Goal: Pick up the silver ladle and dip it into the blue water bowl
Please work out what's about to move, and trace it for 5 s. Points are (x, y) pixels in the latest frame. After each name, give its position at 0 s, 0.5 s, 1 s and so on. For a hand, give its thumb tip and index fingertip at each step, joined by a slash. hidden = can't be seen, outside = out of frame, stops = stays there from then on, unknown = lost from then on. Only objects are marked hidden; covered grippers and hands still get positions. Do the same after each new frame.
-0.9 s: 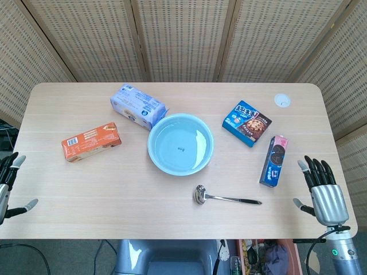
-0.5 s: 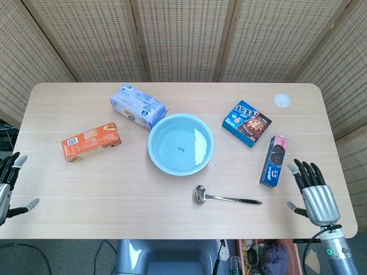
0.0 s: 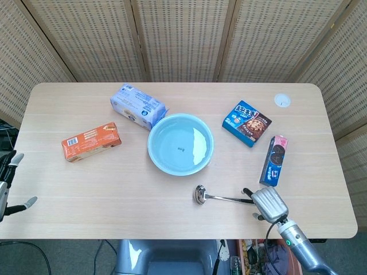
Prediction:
silver ladle with black handle: (225, 198) (225, 198) (225, 198) (225, 197) (226, 198) (226, 200) (220, 197) (212, 182) (200, 141) (206, 128) (207, 131)
left robot hand: (37, 197)/(24, 154) (37, 197)/(24, 154) (38, 197)/(25, 154) (38, 197)/(26, 154) (38, 197)/(26, 153) (38, 197)/(26, 153) (38, 196)/(25, 153) (38, 195)/(26, 151) (38, 190)/(26, 147) (36, 186)/(22, 144) (36, 184)/(21, 143)
right robot hand: (253, 214)/(242, 192) (245, 211)/(240, 191) (244, 208)/(240, 192) (244, 206)/(240, 193) (245, 205)/(241, 194) (245, 203)/(242, 195) (240, 197)/(238, 191) (235, 180)/(232, 174) (221, 139)/(218, 132) (216, 127)/(213, 119) (217, 129)/(216, 122)

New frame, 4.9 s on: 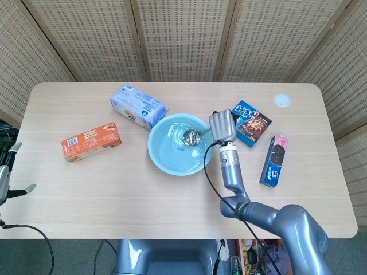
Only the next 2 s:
silver ladle with black handle: (208, 129) (205, 137) (205, 137) (205, 133) (206, 130)
right robot hand: (218, 127)/(217, 120) (213, 136)/(212, 130) (215, 136)/(214, 129) (218, 132)/(217, 125) (220, 128)/(218, 120)

